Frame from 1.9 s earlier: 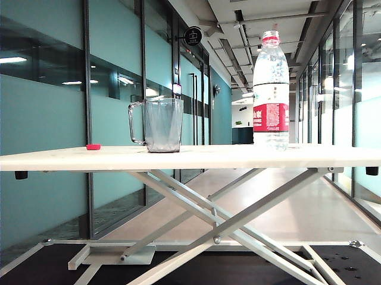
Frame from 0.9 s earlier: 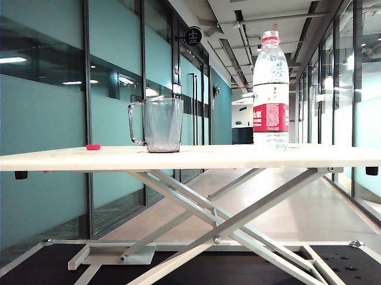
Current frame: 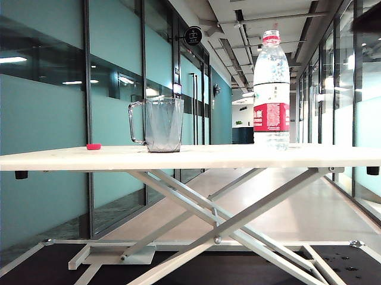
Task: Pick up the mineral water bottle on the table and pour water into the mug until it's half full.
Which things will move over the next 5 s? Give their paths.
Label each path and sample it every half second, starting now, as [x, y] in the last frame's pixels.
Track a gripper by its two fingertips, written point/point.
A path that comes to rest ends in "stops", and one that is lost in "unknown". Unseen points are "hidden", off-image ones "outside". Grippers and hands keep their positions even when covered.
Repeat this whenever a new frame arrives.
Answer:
clear water bottle with red label: [271, 95] [271, 95] [271, 95] [271, 95] [272, 95] [272, 95] [254, 88] [239, 81] [236, 83] [235, 87] [232, 85]
robot's left gripper: [2, 81]/[2, 81] outside outside outside outside outside outside outside stops
robot's right gripper: [357, 19]/outside [282, 77]/[322, 79] [261, 113]/[293, 114] [253, 116]/[282, 116] [252, 113]/[281, 113] [257, 112]/[269, 112] [245, 107]/[255, 102] [238, 98]/[244, 87] [234, 113]/[237, 102] [245, 105]/[245, 92] [242, 96]/[240, 83]

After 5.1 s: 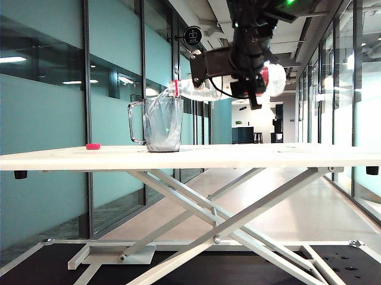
clear water bottle with red label: [232, 84] [232, 82] [232, 81] [237, 79] [243, 78] [242, 94] stops
robot's right gripper: [241, 94]/[239, 81] [244, 92]/[241, 78] [241, 93]/[241, 79] [219, 103]/[229, 95] [230, 96]/[241, 96] [223, 110]/[247, 113] [221, 105]/[248, 109] [255, 85]/[281, 90] [338, 50]/[339, 50] outside outside

